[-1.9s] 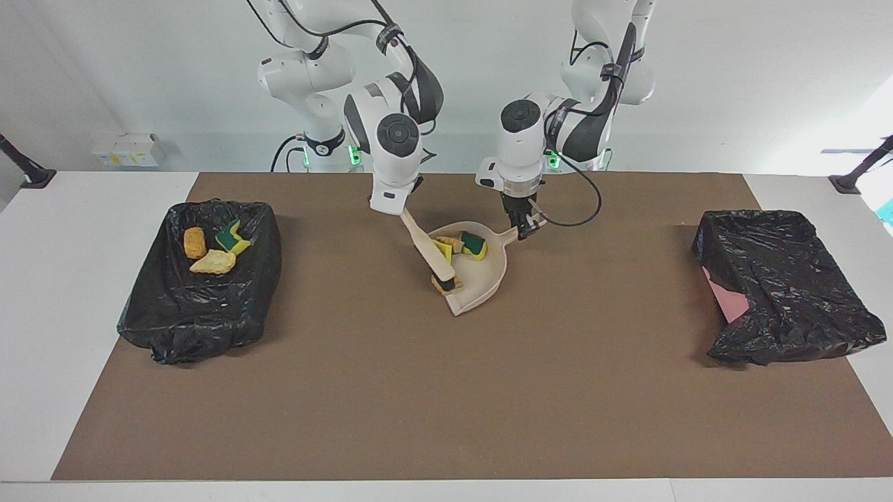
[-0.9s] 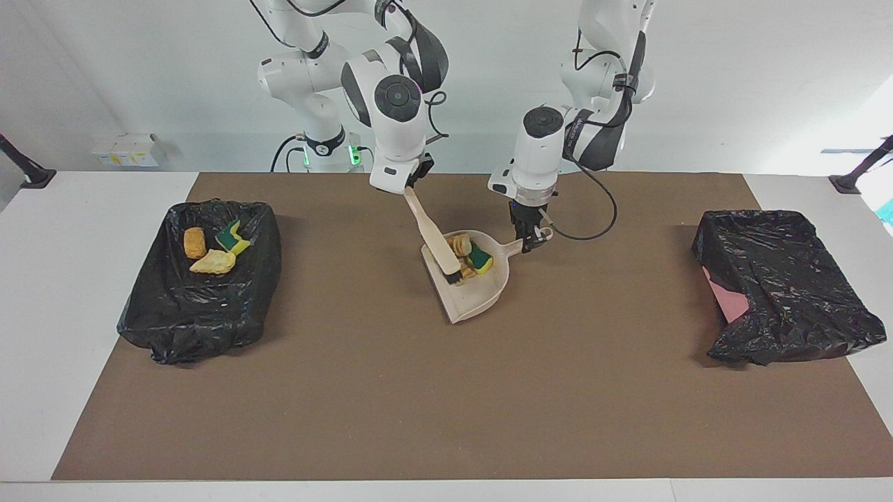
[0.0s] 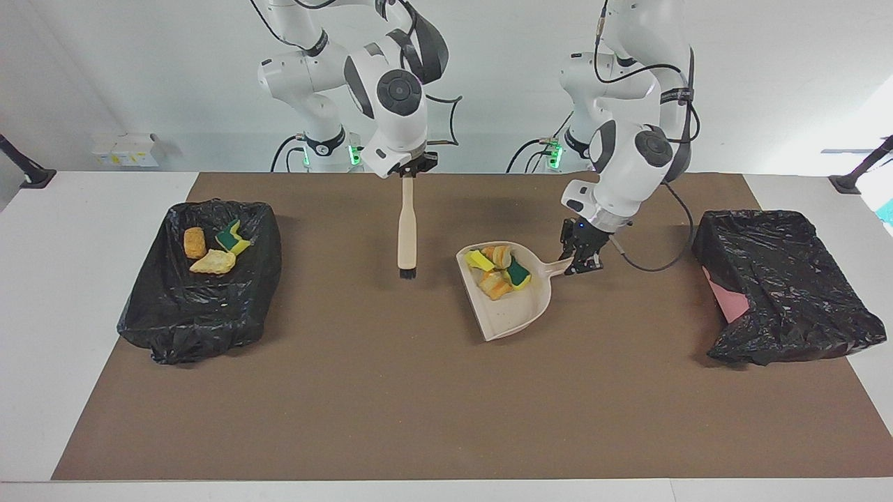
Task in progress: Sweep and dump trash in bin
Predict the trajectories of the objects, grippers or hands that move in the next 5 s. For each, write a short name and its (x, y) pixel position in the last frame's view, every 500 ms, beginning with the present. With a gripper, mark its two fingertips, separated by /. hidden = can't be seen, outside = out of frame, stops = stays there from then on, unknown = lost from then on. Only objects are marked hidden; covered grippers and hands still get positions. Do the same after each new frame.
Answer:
beige dustpan: (508, 287) (544, 278) (585, 259) (639, 251) (688, 251) (710, 254) (760, 252) (803, 256) (836, 263) (854, 255) (847, 238)
beige brush with black bristles: (407, 226) (443, 200) (456, 196) stops
small yellow-green sponge piece: (480, 259) (512, 241) (555, 220) (606, 211) (652, 212) (672, 216) (718, 217) (754, 227) (779, 243) (747, 255) (741, 252)
large yellow-green sponge piece: (518, 273) (548, 265) (590, 250) (645, 243) (693, 242) (715, 244) (766, 239) (809, 240) (840, 248) (822, 270) (810, 291)
golden bread piece: (494, 284) (527, 273) (571, 256) (625, 249) (674, 248) (695, 250) (748, 248) (790, 255) (819, 268) (782, 282) (763, 286)
flat bread slice: (498, 255) (535, 246) (579, 229) (632, 220) (680, 219) (699, 221) (747, 218) (784, 224) (810, 236) (787, 259) (794, 268)
robot's left gripper: (562, 263)/(568, 274) (596, 259)/(602, 270) (627, 249)/(634, 261) (690, 234)/(699, 246) (743, 231)/(753, 243) (753, 232)/(764, 244) (813, 217)/(826, 228) (891, 206)/outside outside outside outside
robot's right gripper: (403, 174)/(414, 174) (437, 152)/(447, 151) (450, 154)/(460, 154) (454, 162)/(463, 162) (449, 172)/(468, 173) (399, 212)/(428, 215) (320, 238)/(359, 245) (254, 181)/(300, 189) (243, 162)/(290, 171) (229, 158)/(275, 168) (218, 148)/(264, 158)

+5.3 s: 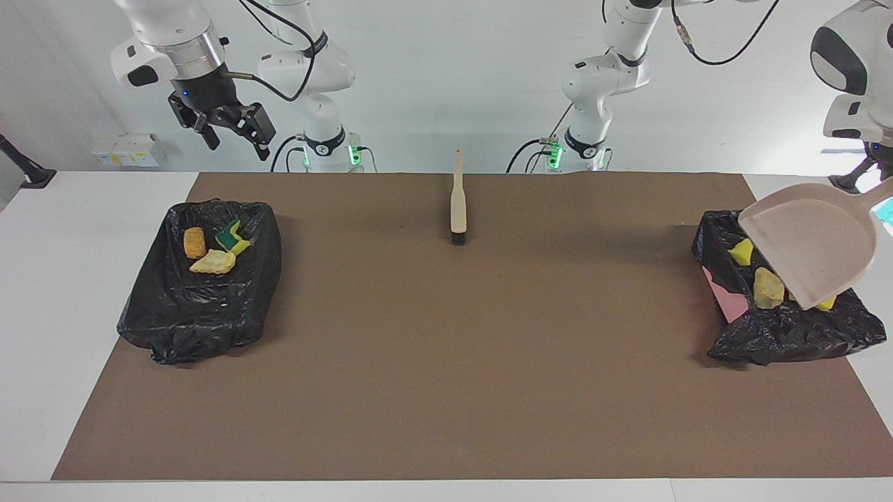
beige dustpan: (815, 240) (735, 264) (641, 275) (559, 283) (494, 304) (459, 324) stops
robot's left gripper: (891, 176)/outside (790, 199)/(807, 209) (667, 207)/(684, 213) (573, 210)/(588, 214) (495, 244)/(510, 247) (459, 270)/(472, 271) (475, 276)/(515, 277) (555, 286)/(599, 286) (640, 268)/(686, 271) (681, 237)/(728, 240) (689, 184)/(739, 186)

